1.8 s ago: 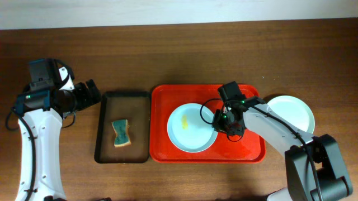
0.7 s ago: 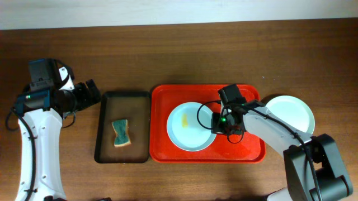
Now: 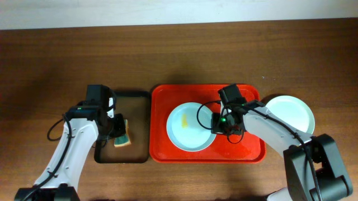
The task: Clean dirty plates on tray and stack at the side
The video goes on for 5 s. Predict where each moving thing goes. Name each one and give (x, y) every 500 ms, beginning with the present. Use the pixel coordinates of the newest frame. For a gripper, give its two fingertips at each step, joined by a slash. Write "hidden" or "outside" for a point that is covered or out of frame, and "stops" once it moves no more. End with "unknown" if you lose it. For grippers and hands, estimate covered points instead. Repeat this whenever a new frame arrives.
light blue plate: (191, 126) (191, 126) (191, 126) (189, 128) (188, 127) (187, 126) (186, 126) (186, 126) (182, 126) (178, 127) (178, 127)
green and yellow sponge: (121, 133) (121, 134) (120, 136) (127, 118) (128, 114) (130, 115) (134, 118) (138, 122) (148, 124) (162, 124) (168, 124)
robot's left gripper: (113, 133)/(121, 131) (118, 133)/(124, 132) (121, 134)/(121, 134) (128, 113)/(128, 113) (129, 113)/(129, 113) (134, 113)/(134, 113) (130, 115)/(130, 115) (141, 121)/(141, 121) (144, 121)/(144, 121) (165, 121)/(165, 121) (169, 123)/(169, 123)
robot's right gripper: (215, 130)/(216, 130) (215, 130)/(216, 130) (215, 130)/(215, 130) (211, 129)/(214, 129) (212, 127)/(212, 127) (212, 128)/(212, 128) (212, 128)/(212, 128) (211, 129)/(211, 129) (209, 129)/(209, 130) (202, 132)/(203, 132) (203, 132)/(204, 132)

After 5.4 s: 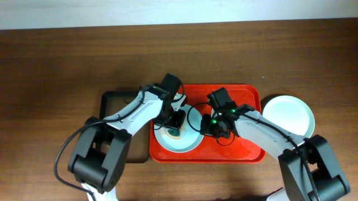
green and yellow sponge: (175, 128) (167, 118) (174, 122) (164, 120) (163, 122) (165, 120) (167, 121) (173, 126) (177, 127) (180, 128) (139, 121)
robot's left gripper: (178, 127)/(178, 127) (170, 116)/(170, 116) (176, 123)/(176, 123) (165, 120)/(165, 120) (165, 121)/(165, 121) (165, 116)/(165, 116) (168, 118)/(168, 118) (176, 122)/(176, 122) (175, 114)/(175, 114) (185, 128)/(185, 128) (143, 119)/(143, 119)

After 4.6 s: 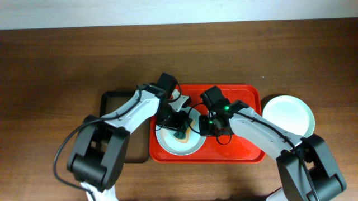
light blue plate: (181, 130) (181, 130) (181, 130) (181, 130) (181, 130) (186, 128) (189, 120) (188, 115) stops
green and yellow sponge: (183, 131) (128, 119) (125, 128) stops
robot's left gripper: (185, 130)/(185, 130) (130, 116)/(130, 116) (125, 125)/(125, 125) (108, 112)/(132, 107) (92, 111)/(119, 103) stops
robot's right gripper: (206, 131)/(206, 131) (206, 130)/(206, 130) (206, 131)/(206, 131) (202, 131)/(209, 131) (202, 130)/(209, 130) (206, 130)/(206, 130) (204, 104)/(204, 104) (207, 113)/(217, 114) (214, 115)/(217, 115) (209, 113)/(215, 114) (213, 117)/(213, 117)

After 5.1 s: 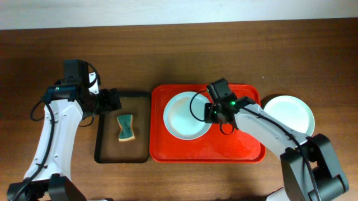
light blue plate: (187, 116) (160, 110) (143, 105) (141, 102) (142, 88) (127, 79) (127, 73) (126, 72) (152, 77) (202, 93) (256, 110)
robot's left gripper: (92, 111)/(119, 103) (80, 113)/(105, 101) (64, 122)/(87, 105) stops
robot's right gripper: (212, 115)/(213, 115) (193, 101)/(193, 101) (169, 102)/(169, 101) (166, 98)/(166, 98) (168, 88)/(169, 88) (144, 73)/(144, 73) (142, 67)/(142, 67) (142, 66)/(142, 66) (172, 81)/(172, 81) (295, 97)/(295, 97) (310, 139)/(314, 145)

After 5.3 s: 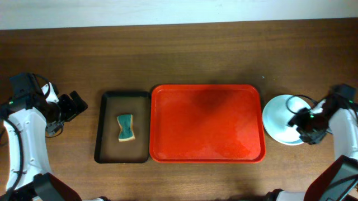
robot's right gripper: (286, 125)/(297, 135) (242, 115)/(267, 119) (242, 115)/(267, 119) (242, 115)/(267, 119) (242, 115)/(267, 119) (257, 103)/(286, 105) (273, 118)/(311, 110) (321, 171)/outside (280, 127)/(325, 117) (248, 119)/(279, 112) (245, 124)/(274, 120)

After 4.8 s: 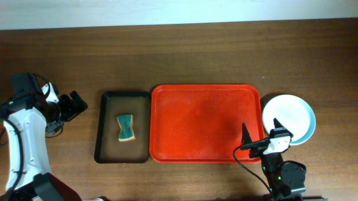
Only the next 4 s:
robot's left gripper: (65, 122)/(87, 105) (65, 122)/(87, 105) (65, 122)/(87, 105) (62, 120)/(84, 103) (81, 105)/(113, 98) (77, 118)/(111, 114) (53, 141)/(97, 147) (68, 125)/(111, 138) (97, 118)/(128, 125)

